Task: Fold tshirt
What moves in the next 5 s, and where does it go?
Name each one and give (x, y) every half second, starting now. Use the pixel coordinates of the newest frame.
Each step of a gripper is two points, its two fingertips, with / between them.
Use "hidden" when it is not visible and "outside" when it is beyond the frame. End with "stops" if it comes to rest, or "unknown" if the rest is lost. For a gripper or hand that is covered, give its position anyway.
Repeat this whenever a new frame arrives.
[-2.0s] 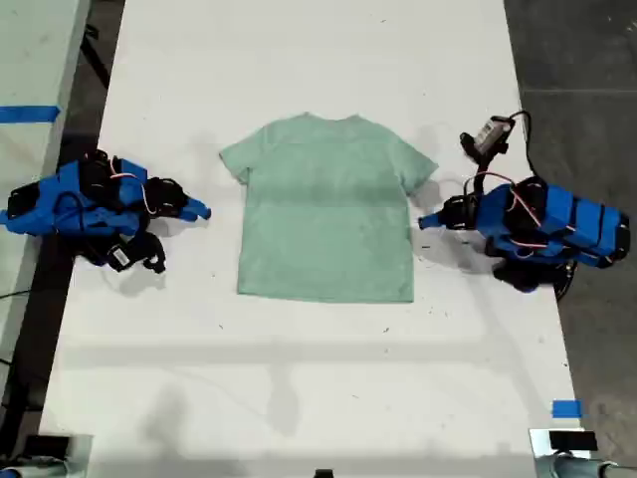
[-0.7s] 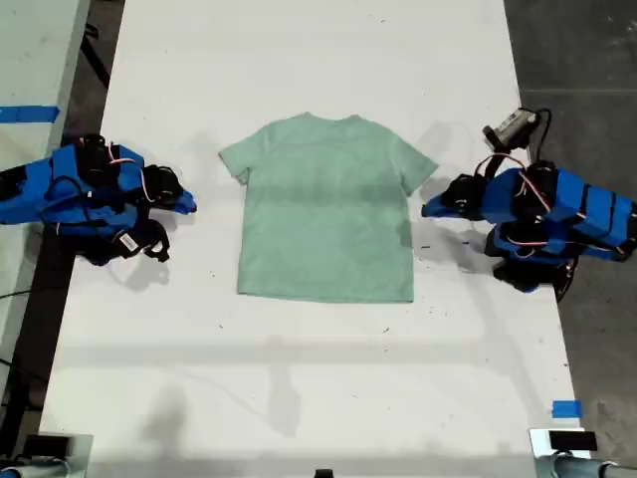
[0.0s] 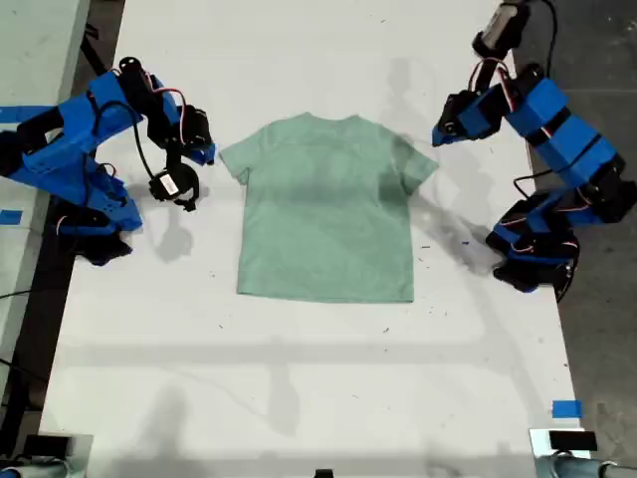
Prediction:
right gripper: (434, 141)/(437, 144) (419, 139)/(447, 145) (429, 166)/(444, 169) (418, 148)/(421, 150) (364, 128)/(367, 130) (356, 135)/(359, 137) (383, 125)/(386, 127) (416, 120)/(419, 123) (468, 124)/(471, 127) (464, 126)/(475, 132) (410, 152)/(449, 163)

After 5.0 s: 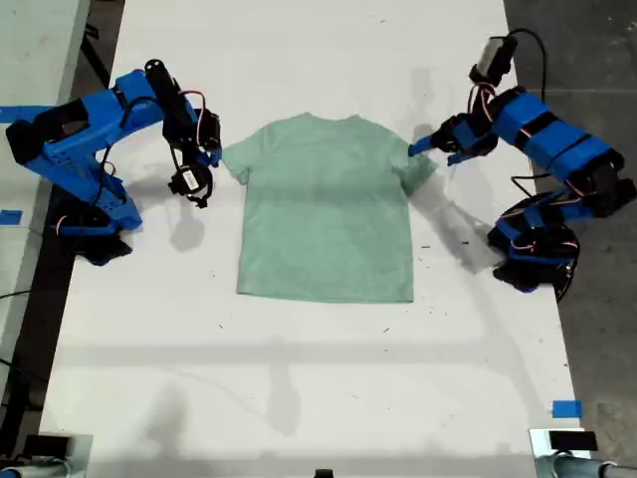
left gripper: (216, 165)/(212, 165) (216, 165)/(212, 165) (215, 165)/(211, 165) (214, 165)/(210, 165) (212, 165)/(208, 165) (210, 165)/(205, 165) (210, 165)/(204, 165) (219, 153)/(203, 154) (233, 132)/(202, 135) (247, 129)/(211, 130) (260, 147)/(229, 147)
right gripper: (410, 152)/(449, 163) (413, 161)/(441, 169) (422, 165)/(430, 168) (418, 147)/(422, 148) (367, 138)/(371, 140) (323, 153)/(346, 158) (339, 151)/(368, 154) (365, 151)/(392, 154) (387, 157)/(411, 161) (398, 160)/(422, 164) (402, 161)/(426, 166)

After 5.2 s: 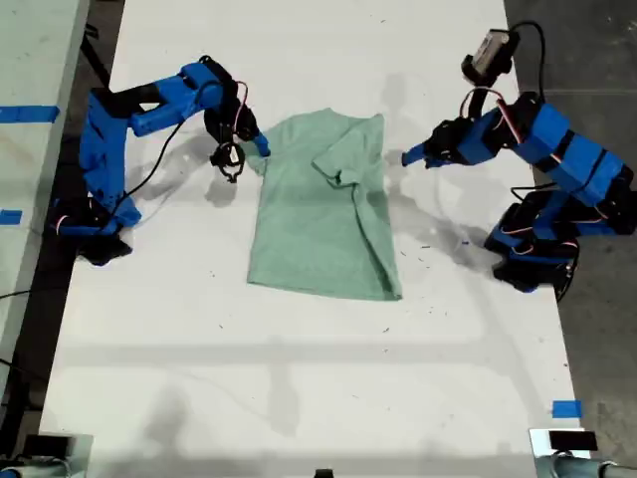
green t-shirt: (320, 204) (317, 202) (308, 198) (308, 199) (313, 202) stops
left gripper: (266, 154)/(237, 154) (261, 151)/(246, 152) (251, 136)/(247, 137) (276, 127)/(268, 129) (326, 147)/(307, 149) (315, 151)/(283, 147) (269, 163)/(243, 157) (251, 194)/(227, 188) (246, 204)/(218, 197) stops
right gripper: (403, 161)/(427, 166) (408, 162)/(431, 167) (409, 161)/(433, 167) (410, 161)/(434, 167) (411, 165)/(435, 170) (409, 169)/(433, 174) (404, 182)/(424, 185) (387, 212)/(408, 210) (364, 241)/(393, 235) (368, 253)/(377, 251) (361, 251)/(366, 250)

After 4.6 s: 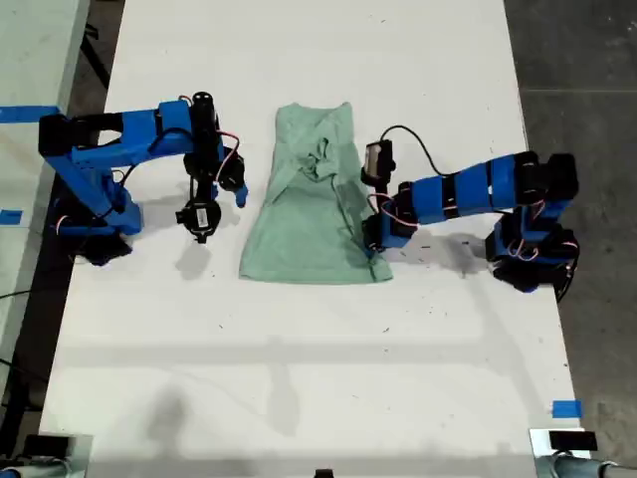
left gripper: (241, 205)/(214, 197) (244, 207)/(217, 199) (248, 208)/(221, 201) (250, 209)/(223, 202) (250, 211)/(223, 204) (260, 220)/(233, 213) (272, 232)/(244, 225) (271, 244)/(255, 241) (262, 240)/(257, 240) (274, 238)/(269, 237) (290, 239)/(282, 237)
right gripper: (369, 255)/(374, 254) (359, 250)/(364, 249) (349, 244)/(354, 244) (332, 243)/(347, 242) (309, 245)/(349, 245) (319, 233)/(359, 233) (327, 224)/(368, 225) (329, 227)/(370, 227) stops

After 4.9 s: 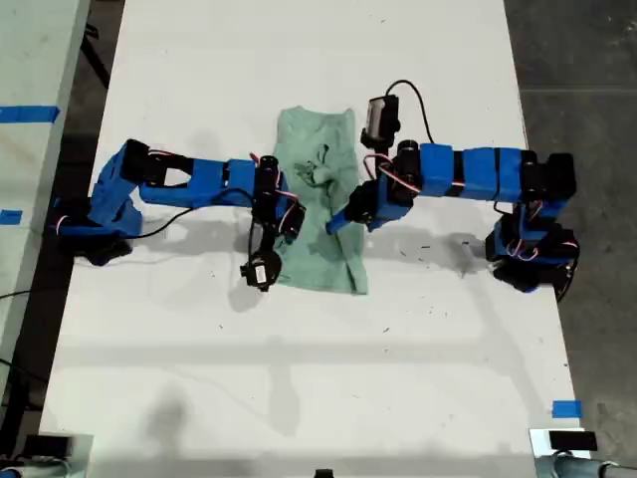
green t-shirt: (316, 201) (317, 201) (317, 201) (317, 201) (317, 201) (317, 201) (317, 201) (317, 200) (315, 213) (310, 232) (309, 210)
left gripper: (291, 240)/(286, 239) (289, 236)/(267, 229) (281, 231)/(246, 220) (257, 227)/(219, 218) (255, 231)/(217, 222) (270, 240)/(238, 232) (282, 251)/(266, 247) (292, 260)/(287, 259) (284, 264)/(279, 264) (276, 263)/(272, 265) (280, 215)/(276, 216)
right gripper: (328, 230)/(369, 230) (332, 231)/(373, 230) (340, 231)/(380, 231) (360, 233)/(401, 234) (364, 240)/(405, 240) (357, 252)/(392, 251) (350, 263)/(368, 262) (344, 270)/(349, 270) (342, 275)/(347, 276) (344, 277)/(349, 278) (344, 216)/(349, 217)

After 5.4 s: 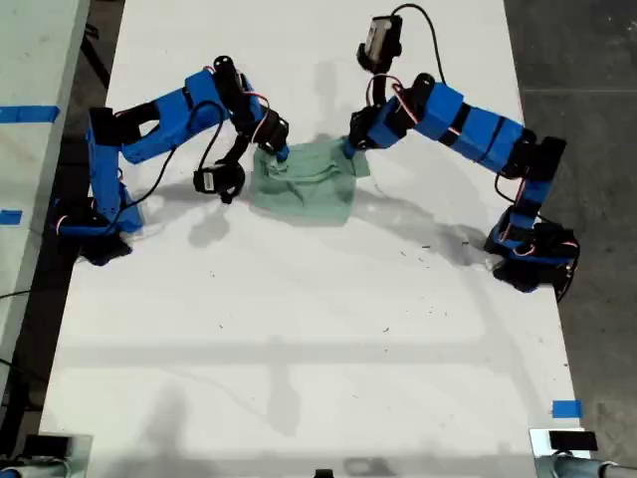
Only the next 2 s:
left gripper: (283, 158)/(279, 159) (280, 164)/(275, 164) (271, 125)/(235, 118) (223, 176)/(208, 176) (205, 202)/(195, 206)
right gripper: (346, 154)/(350, 155) (336, 178)/(343, 179) (343, 147)/(382, 151) (396, 191)/(417, 197) (413, 221)/(423, 228)

